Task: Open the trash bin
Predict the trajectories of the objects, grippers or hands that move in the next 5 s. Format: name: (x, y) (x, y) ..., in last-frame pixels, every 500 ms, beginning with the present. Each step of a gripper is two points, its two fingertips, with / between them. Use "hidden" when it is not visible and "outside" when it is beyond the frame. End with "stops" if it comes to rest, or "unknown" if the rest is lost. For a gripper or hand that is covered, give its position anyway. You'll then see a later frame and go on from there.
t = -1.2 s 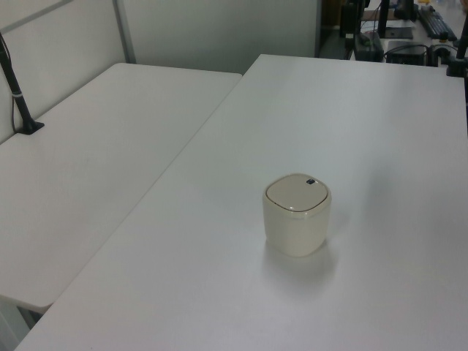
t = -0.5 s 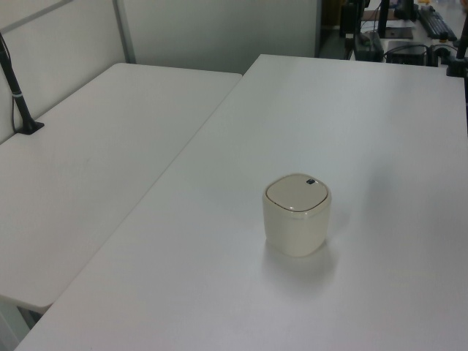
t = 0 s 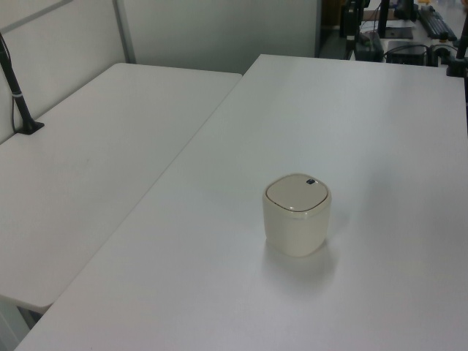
cream trash bin lid: (296, 192) (296, 192) (296, 192) (296, 192) (296, 192) (296, 192) (289, 186) (283, 182) stops
gripper: (354, 43)/(351, 50) (352, 48)/(352, 49) (333, 82)/(334, 83) (319, 140)/(320, 142) (307, 180)/(309, 182) (307, 184)/(308, 186) (298, 162)/(299, 164) (305, 87)/(305, 88) (341, 47)/(341, 49) (347, 37)/(343, 48) unknown

